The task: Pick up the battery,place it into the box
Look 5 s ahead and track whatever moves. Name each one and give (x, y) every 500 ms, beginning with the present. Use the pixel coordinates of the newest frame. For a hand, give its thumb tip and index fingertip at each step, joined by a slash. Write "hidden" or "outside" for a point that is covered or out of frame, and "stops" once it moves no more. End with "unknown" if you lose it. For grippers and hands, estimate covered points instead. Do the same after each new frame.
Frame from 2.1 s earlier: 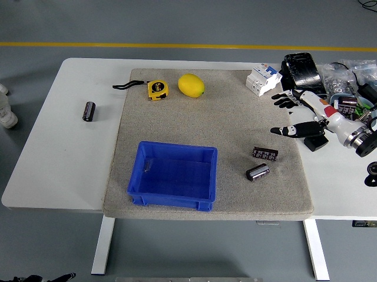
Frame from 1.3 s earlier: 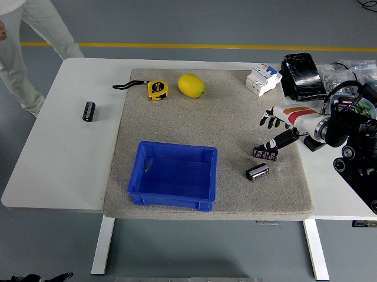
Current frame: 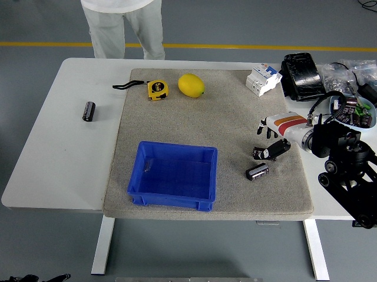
right robot hand: (254, 157)/(257, 133) (257, 160)/(263, 140) (258, 161)/(265, 143) stops

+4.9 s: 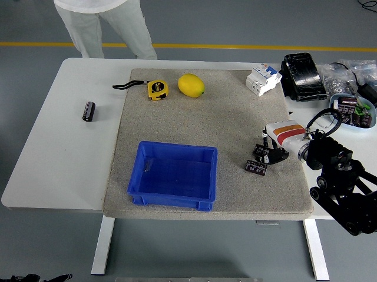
black cylindrical battery: (265, 153) (266, 149) (265, 146) (263, 140) (250, 123) (211, 120) (173, 139) (180, 160) (189, 169) (190, 169) (189, 173)
right robot hand: (256, 159)/(266, 146) (255, 154)/(266, 142) (254, 151)/(267, 139) (251, 146)/(264, 133) (239, 130)/(251, 115) (200, 128)/(210, 111) (162, 149)/(170, 129) (162, 168)/(157, 139) (184, 157)/(173, 120) (231, 145)/(232, 118) (253, 145)/(262, 124)

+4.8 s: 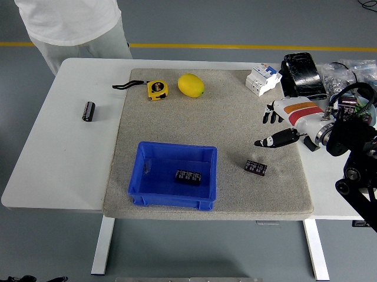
black cylindrical battery: (188, 177) (191, 164) (189, 173) stops
right robot hand: (254, 143)/(264, 123) (249, 150)/(259, 127) (248, 162)/(255, 140) (247, 171)/(255, 148) (249, 176)/(257, 155) (249, 176)/(257, 158) (248, 177)/(257, 159) (247, 175)/(257, 161) stops

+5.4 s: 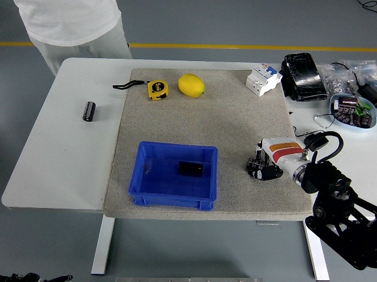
black cylindrical battery: (257, 166) (258, 165) (258, 164) (257, 158) (237, 154) (224, 153) (224, 153) (231, 156) (240, 159) stops
right robot hand: (249, 172)/(258, 160) (250, 171)/(258, 159) (251, 169)/(257, 157) (254, 164)/(257, 152) (256, 161)/(257, 152) (253, 154)/(254, 146) (242, 161)/(237, 137) (237, 170)/(225, 136) (238, 172)/(223, 137) (240, 170)/(226, 136) (235, 172)/(227, 147)
human hand with bracelet: outside outside outside outside outside outside (58, 35)/(61, 45) (129, 80)/(133, 93) (206, 128)/(211, 144) (134, 83)/(138, 92) outside

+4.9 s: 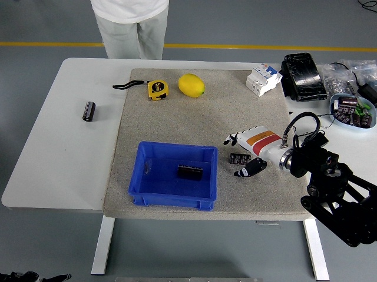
black cylindrical battery: (240, 159) (240, 159) (242, 159) (245, 158) (246, 158) (247, 158) (250, 152) (250, 150) (248, 152) (243, 163) (243, 163)
right robot hand: (234, 174)/(224, 144) (236, 168)/(235, 155) (238, 165)/(240, 154) (240, 164)/(243, 153) (242, 164)/(243, 153) (244, 164)/(243, 153) (251, 159)/(246, 146) (253, 157)/(247, 144) (252, 157)/(245, 146) (253, 159)/(247, 147) (249, 159)/(244, 149)

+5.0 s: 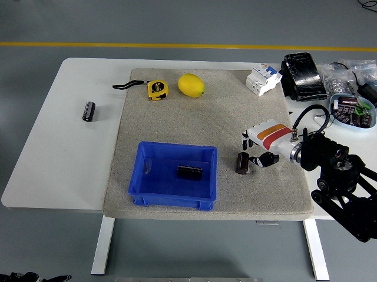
black cylindrical battery: (243, 163) (236, 166) (236, 166) (236, 166) (236, 166) (236, 166) (236, 166) (237, 167) (242, 162) (244, 143) (216, 133)
right robot hand: (249, 159)/(244, 149) (246, 161)/(237, 147) (265, 169)/(249, 143) (248, 172)/(238, 135) (232, 175)/(228, 136) (233, 180)/(229, 143) (233, 182)/(230, 150) (235, 181)/(236, 156) (243, 174)/(240, 151) (246, 156)/(241, 133) (219, 147)/(211, 121)

